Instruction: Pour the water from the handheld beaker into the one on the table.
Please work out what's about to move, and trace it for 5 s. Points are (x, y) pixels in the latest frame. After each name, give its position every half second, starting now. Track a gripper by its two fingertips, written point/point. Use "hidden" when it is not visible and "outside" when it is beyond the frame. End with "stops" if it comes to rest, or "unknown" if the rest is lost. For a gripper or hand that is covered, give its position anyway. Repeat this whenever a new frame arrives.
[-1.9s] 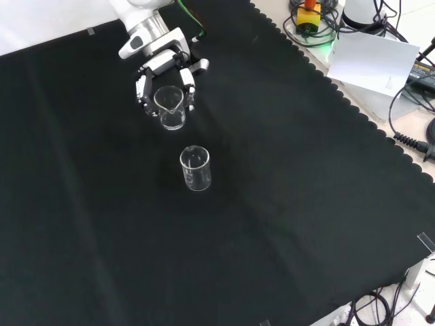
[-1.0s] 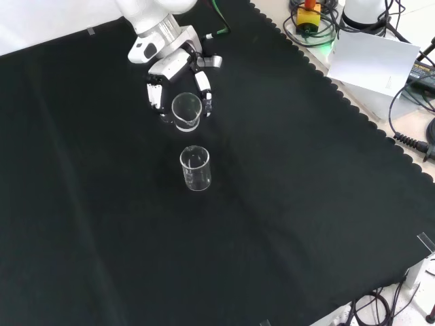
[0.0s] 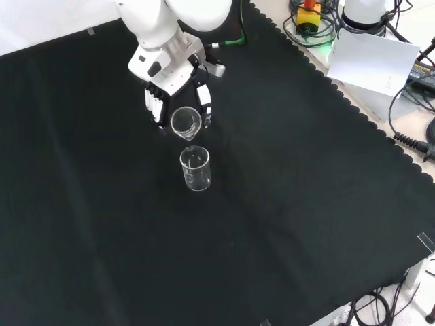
clear glass beaker: (185, 121) (184, 124) (187, 124) (190, 125) (191, 125) stops
white and black robot gripper: (164, 130)/(205, 125) (163, 134)/(205, 126) (167, 134)/(208, 125) (171, 134)/(211, 124) (171, 135)/(212, 124) stops

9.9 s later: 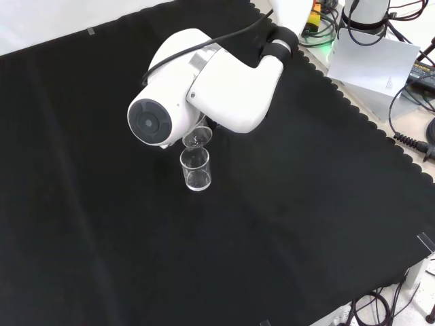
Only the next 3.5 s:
clear glass beaker: (195, 129) (196, 129) (196, 130) (195, 129) (195, 128) (192, 126) (184, 121) (177, 116)
white and black robot gripper: (176, 138)/(216, 125) (177, 138)/(217, 125) (177, 139)/(217, 126) (176, 138)/(217, 126) (175, 138)/(216, 126) (172, 136)/(213, 124) (165, 130)/(207, 120) (158, 124)/(200, 115)

